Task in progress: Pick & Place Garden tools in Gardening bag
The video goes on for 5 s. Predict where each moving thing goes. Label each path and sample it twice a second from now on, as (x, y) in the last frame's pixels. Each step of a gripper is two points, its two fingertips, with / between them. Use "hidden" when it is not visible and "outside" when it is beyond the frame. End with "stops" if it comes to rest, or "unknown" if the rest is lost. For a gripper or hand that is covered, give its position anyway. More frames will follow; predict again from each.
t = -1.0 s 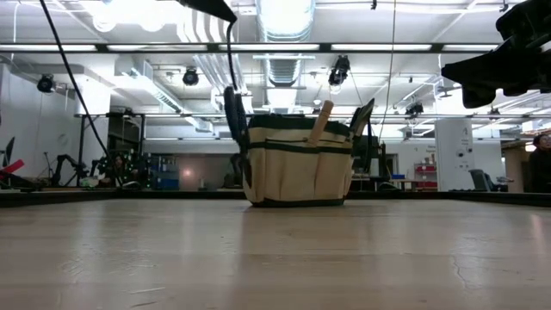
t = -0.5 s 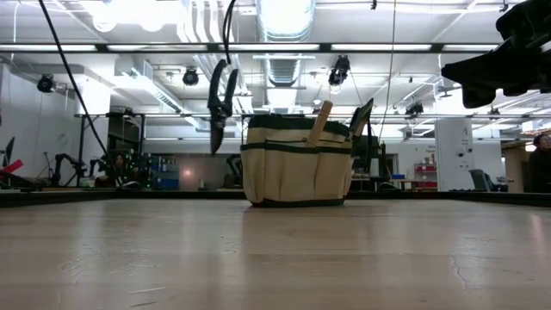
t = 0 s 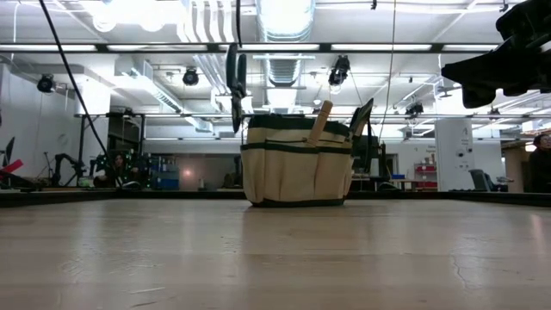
black pruning shears with strap: (237, 86) (243, 94) (249, 101) (248, 122) (246, 137) (246, 145) stops
robot's left gripper: outside outside outside (249, 11)/(249, 11) (243, 18)/(243, 18) (242, 38)/(242, 38) (246, 47)/(246, 47) (274, 37)/(274, 37) (264, 51)/(264, 51) (253, 30)/(260, 20) outside

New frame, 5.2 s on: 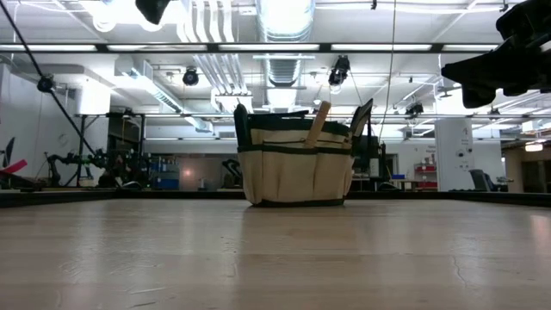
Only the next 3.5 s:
robot's left gripper: outside (147, 27)/(147, 27) (123, 41)/(123, 41) (126, 67)/(126, 66) (127, 71)/(127, 71) stops

